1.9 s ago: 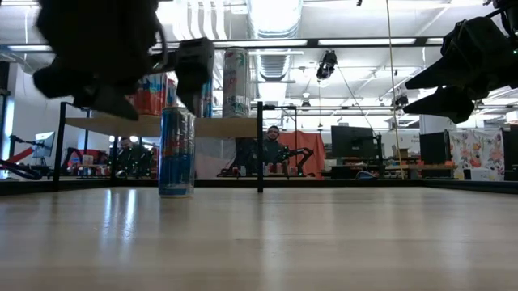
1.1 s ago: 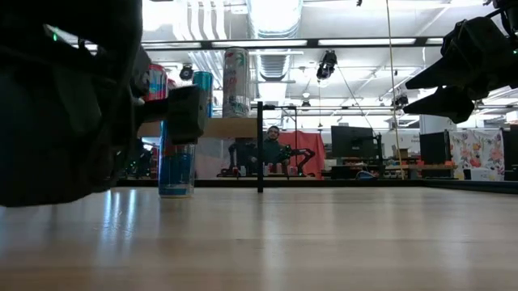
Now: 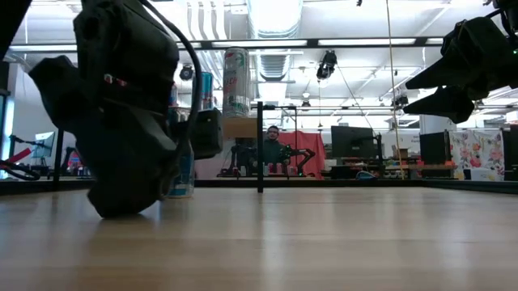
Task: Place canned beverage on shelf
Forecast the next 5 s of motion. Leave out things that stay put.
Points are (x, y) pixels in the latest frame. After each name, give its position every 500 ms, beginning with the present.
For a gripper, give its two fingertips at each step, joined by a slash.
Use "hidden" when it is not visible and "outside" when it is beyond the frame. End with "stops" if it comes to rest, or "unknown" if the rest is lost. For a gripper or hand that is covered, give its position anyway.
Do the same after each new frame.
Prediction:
blue Red Bull can: (177, 152) (179, 140) (181, 129) (183, 115) (186, 94) (190, 78) (190, 82) (191, 86) stops
robot's left gripper: (164, 161)/(210, 156) (162, 167)/(198, 164) (171, 160)/(195, 160) (176, 122)/(201, 120) (177, 79)/(200, 76) (183, 80)/(203, 77) (182, 86)/(202, 84) (184, 92)/(204, 90) stops

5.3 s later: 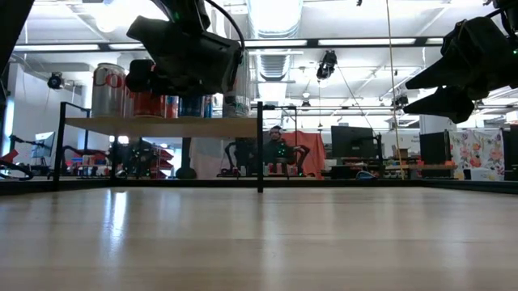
robot's left gripper: (182, 94)/(205, 93) (181, 94)/(206, 94) (181, 93)/(209, 92) (181, 94)/(208, 92) (178, 97)/(206, 97) (174, 98)/(201, 98) (180, 98)/(195, 97) (181, 96)/(196, 95) (183, 94)/(197, 93) (184, 94)/(197, 93) (185, 89)/(199, 87)

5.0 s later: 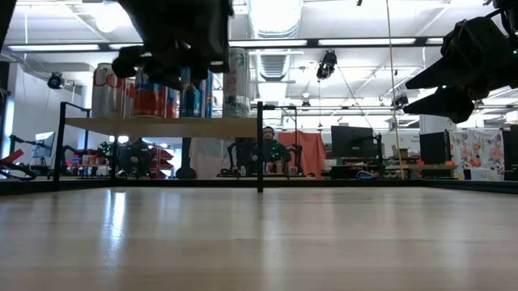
robot's left gripper: (185, 89)/(199, 87) (181, 67)/(196, 62) (179, 58)/(193, 52) (182, 26)/(191, 15) (154, 56)/(158, 44) (136, 89)/(138, 76) (132, 98)/(134, 84) (132, 88)/(131, 79) stops

